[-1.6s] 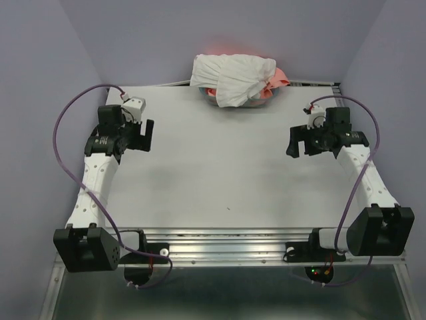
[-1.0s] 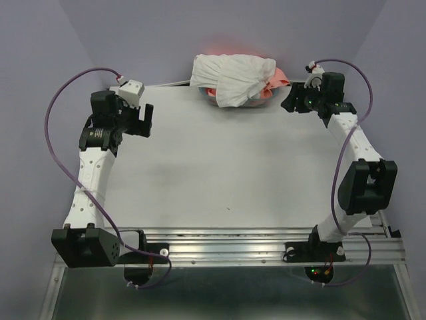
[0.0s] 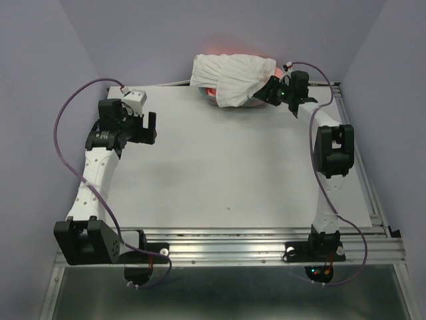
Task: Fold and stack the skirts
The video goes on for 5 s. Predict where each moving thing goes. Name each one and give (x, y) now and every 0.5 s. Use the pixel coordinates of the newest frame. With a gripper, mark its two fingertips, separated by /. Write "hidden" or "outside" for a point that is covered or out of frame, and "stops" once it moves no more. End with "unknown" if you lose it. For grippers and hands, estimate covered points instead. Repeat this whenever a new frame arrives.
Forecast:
white skirt: (234, 77) (233, 76) (233, 75) (237, 74) (249, 105) (239, 161) (215, 175) stops
robot's left gripper: (134, 129)/(156, 134) (135, 132)/(157, 136) (135, 133)/(157, 137) (135, 135)/(156, 139) (122, 130)/(144, 132) (129, 128)/(150, 138) (149, 139)/(165, 151) (163, 126)/(176, 138) (165, 128)/(176, 141) (166, 131)/(175, 145) (174, 133)/(179, 146)
robot's right gripper: (253, 96)/(259, 99) (249, 94)/(254, 98) (247, 88)/(249, 91) (246, 61)/(246, 61) (264, 21)/(264, 21) (210, 128)/(210, 128) (204, 135)/(210, 132) (226, 145)/(232, 142) (223, 160)/(230, 153) (222, 164)/(224, 162) (224, 160)/(224, 160)

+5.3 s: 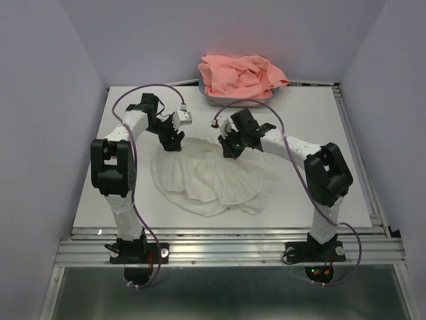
white skirt: (214, 173) (214, 173) (214, 173) (214, 173) (207, 154) (207, 135) (196, 126) (179, 131) (168, 132) (161, 132) (179, 145)
robot's left gripper: (178, 138)/(182, 150) (167, 131)/(176, 146) (169, 139)/(178, 151) (179, 148)/(179, 148) (175, 124)/(175, 124) (173, 112)/(173, 112) (149, 73)/(149, 73) (125, 94)/(125, 94) (134, 130)/(134, 130) (123, 120)/(123, 120) (168, 163)/(168, 163)
robot's right gripper: (224, 156)/(224, 156) (225, 156)/(225, 156) (225, 156)/(225, 156) (226, 154)/(226, 154) (244, 126)/(244, 126) (244, 97)/(244, 97) (220, 68)/(220, 68) (193, 75)/(193, 75) (192, 103)/(192, 103) (187, 96)/(187, 96) (225, 126)/(225, 126)

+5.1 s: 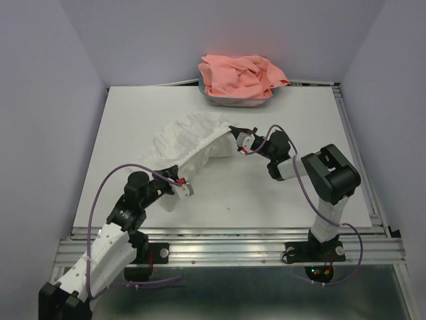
white skirt: (186, 150) (207, 155) (226, 171) (230, 175) (229, 175) (224, 176) (242, 171) (245, 167) (245, 167) (244, 168) (233, 186)
robot's left gripper: (177, 167)/(177, 167) (232, 185)/(232, 185) (256, 161)/(259, 180) (208, 134)/(220, 146) (193, 135)/(207, 144) (185, 139)/(198, 148) (204, 153)/(214, 168) (214, 183)/(216, 201) (213, 144)/(221, 160) (213, 154)/(217, 162) (205, 172)/(208, 186)
robot's right gripper: (231, 126)/(231, 126) (256, 132)/(261, 123) (297, 114)/(312, 104) (265, 137)/(275, 138) (249, 155)/(253, 156) (242, 138)/(242, 138) (265, 145)/(274, 141) (261, 138)/(276, 133) (259, 117)/(272, 111) (247, 139)/(254, 135) (239, 143)/(248, 136)

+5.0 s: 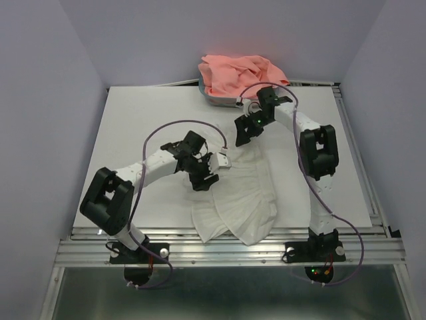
white skirt: (233, 186) (232, 187) (232, 187) (232, 187) (234, 183) (234, 181) (234, 181) (235, 182) (222, 164) (216, 159) (212, 174)
robot's left gripper: (206, 176)/(208, 189) (210, 116)/(218, 131) (222, 121)/(231, 131) (231, 134)/(232, 136) (215, 118)/(217, 121) (210, 118)/(219, 131) (207, 143)/(211, 156) (207, 146)/(210, 155) (206, 132)/(206, 132) (192, 124)/(192, 124) (181, 154)/(181, 154)
robot's right gripper: (237, 145)/(246, 138) (257, 141)/(262, 135) (255, 149)/(259, 145) (257, 150)/(257, 150) (257, 148)/(257, 148) (260, 148)/(260, 148) (260, 149)/(260, 149) (260, 149)/(260, 149) (257, 139)/(257, 139) (256, 125)/(256, 125) (243, 155)/(243, 155)

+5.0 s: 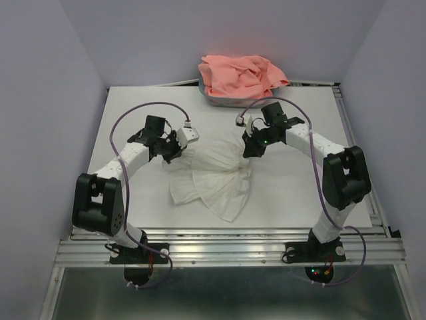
white skirt: (212, 174) (212, 179) (211, 179) (209, 178) (209, 179) (209, 181) stops
robot's left gripper: (181, 154)/(181, 154) (177, 159)/(180, 168) (197, 116)/(207, 130) (221, 133)/(229, 145) (221, 144)/(221, 144) (211, 179)/(211, 179) (209, 182)/(211, 194) (230, 172)/(230, 185) (240, 182)/(236, 196) (247, 182)/(241, 198) (241, 186)/(238, 194)
robot's right gripper: (243, 155)/(243, 155) (244, 168)/(245, 162) (247, 171)/(251, 163) (261, 153)/(268, 148) (261, 148)/(268, 143) (251, 144)/(258, 140) (232, 157)/(238, 152) (252, 160)/(258, 162) (251, 176)/(253, 179) (249, 181)/(251, 183) (248, 180)/(251, 183)

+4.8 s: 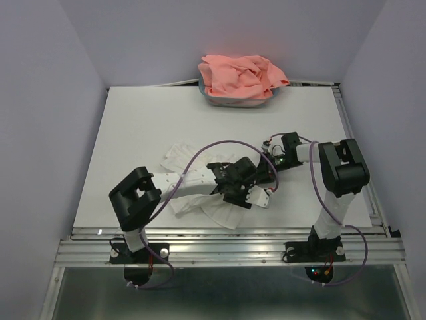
white skirt: (208, 185) (208, 185) (208, 183) (209, 182) (210, 186) (205, 185) (207, 176) (215, 163) stops
robot's left gripper: (242, 185)/(237, 199) (237, 191)/(237, 191) (243, 180)/(243, 180) (250, 171)/(250, 171) (248, 168)/(248, 180) (205, 154)/(209, 160) (216, 145)/(219, 147) (193, 122)/(205, 135) (201, 182)/(203, 199) (210, 188)/(210, 205) (217, 195)/(215, 211)
robot's right gripper: (249, 181)/(251, 183) (247, 180)/(251, 183) (246, 180)/(247, 181) (245, 180)/(245, 180) (245, 181)/(245, 181) (238, 195)/(238, 195) (258, 169)/(262, 170) (238, 141)/(242, 141) (221, 161)/(226, 161) (226, 164)/(231, 164) (231, 166)/(234, 166)

